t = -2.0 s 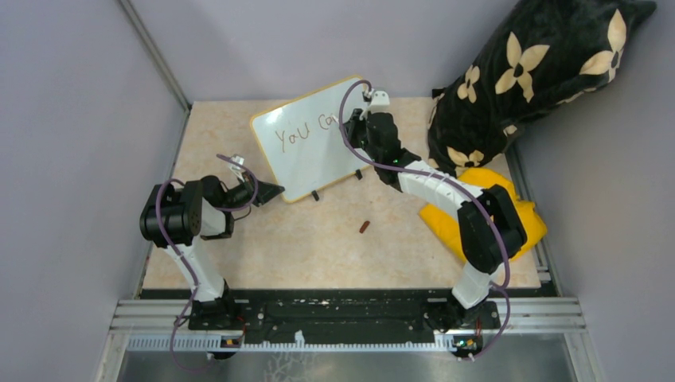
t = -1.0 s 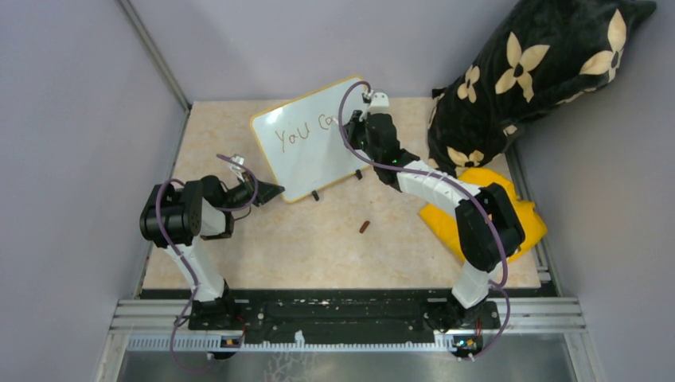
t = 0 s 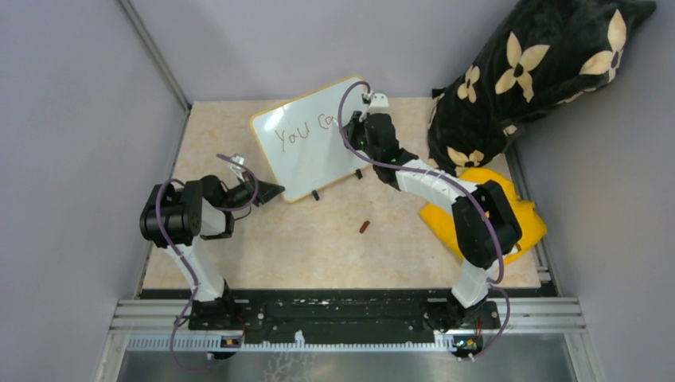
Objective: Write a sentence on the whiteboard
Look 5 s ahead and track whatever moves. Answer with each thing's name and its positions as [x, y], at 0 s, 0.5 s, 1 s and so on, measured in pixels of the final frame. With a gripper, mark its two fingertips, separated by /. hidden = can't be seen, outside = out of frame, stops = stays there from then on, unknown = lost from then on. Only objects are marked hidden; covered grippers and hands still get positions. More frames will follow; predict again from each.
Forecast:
white marker pen: [345, 128] [347, 123] [351, 122] [353, 127] [356, 132] [363, 136] [370, 139] [367, 147] [351, 169] [344, 203] [337, 212]
robot's left gripper: [283, 187]/[283, 187] [283, 187]/[283, 187] [283, 187]/[283, 187] [283, 187]/[283, 187] [283, 187]/[283, 187] [281, 188]/[284, 189] [273, 190]/[284, 193] [229, 171]/[251, 162] [269, 158]/[271, 152] [305, 180]/[302, 192] [319, 191]/[316, 202]
robot's right gripper: [343, 129]/[345, 129] [344, 123]/[347, 123] [346, 122]/[349, 122] [349, 131]/[351, 131] [351, 134]/[353, 134] [359, 130]/[361, 130] [371, 143]/[374, 144] [375, 145]/[378, 145] [355, 177]/[356, 176] [349, 207]/[350, 205] [339, 215]/[340, 213]

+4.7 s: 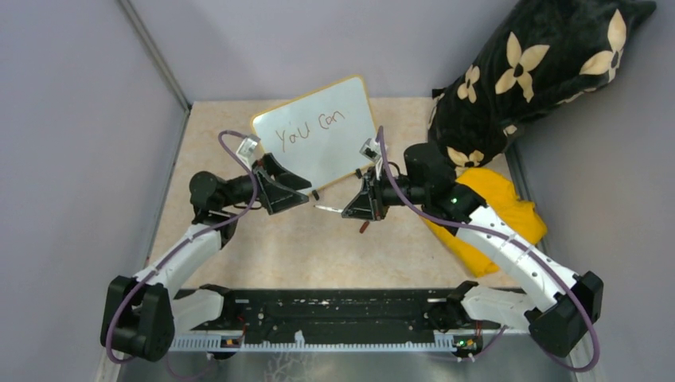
white marker pen: [336, 211] [338, 212] [339, 213] [340, 214] [337, 209] [332, 196] [327, 185] stops
robot's left gripper: [310, 184]/[308, 197] [325, 199]/[321, 210] [328, 208]/[326, 212] [329, 209]/[328, 212] [327, 213]/[327, 213] [317, 194]/[317, 194] [313, 189]/[313, 189] stops
robot's right gripper: [342, 213]/[343, 211] [340, 214]/[341, 212] [340, 214]/[341, 212] [340, 214]/[341, 212] [340, 216]/[341, 213] [335, 198]/[344, 180] [324, 182]/[327, 176] [326, 184]/[329, 179] [332, 176]/[334, 172] [332, 181]/[333, 178] [331, 182]/[332, 180]

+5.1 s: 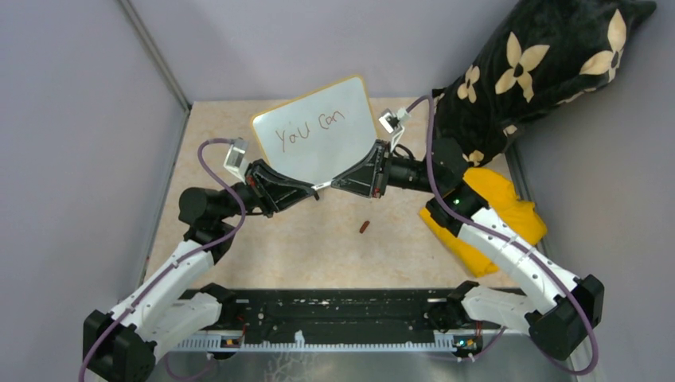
white marker pen: [328, 184] [328, 184] [340, 179] [358, 172] [375, 165] [372, 167] [369, 169] [368, 168] [366, 168] [365, 168] [359, 173]
robot's left gripper: [314, 188]/[314, 188] [314, 188]/[314, 188] [314, 184]/[314, 189] [284, 156]/[301, 165] [266, 161]/[289, 157] [265, 168]/[283, 165] [257, 174]/[271, 172] [242, 166]/[260, 161] [214, 175]/[227, 152] [227, 176]/[246, 163] [267, 174]/[276, 172]
robot's right gripper: [331, 182]/[332, 180] [331, 180]/[332, 177] [331, 178]/[332, 177] [360, 151]/[363, 151] [375, 159]/[378, 159] [374, 165]/[377, 165] [370, 166]/[373, 165] [368, 165]/[371, 165] [366, 166]/[369, 165] [367, 166]/[370, 165] [359, 171]/[362, 170]

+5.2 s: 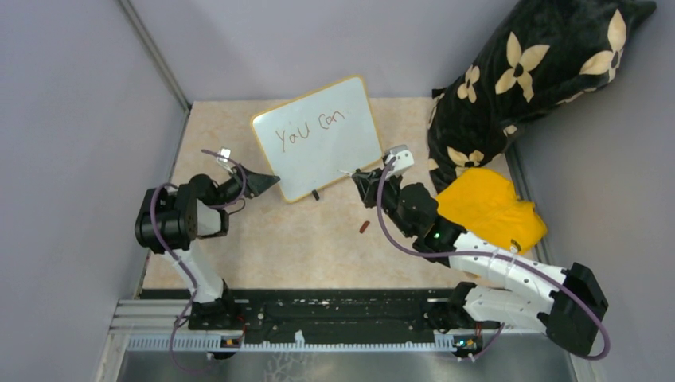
white marker pen: [354, 175] [344, 174] [335, 173] [332, 173] [326, 170] [322, 168] [319, 166] stops
robot's right gripper: [354, 174]/[357, 173] [339, 174]/[342, 172] [333, 170]/[335, 169] [331, 171]/[333, 170] [324, 170]/[326, 169] [323, 165]/[326, 164] [316, 163]/[319, 162] [312, 159]/[315, 158] [313, 159]/[316, 158] [314, 160]/[317, 159] [317, 164]/[319, 164]

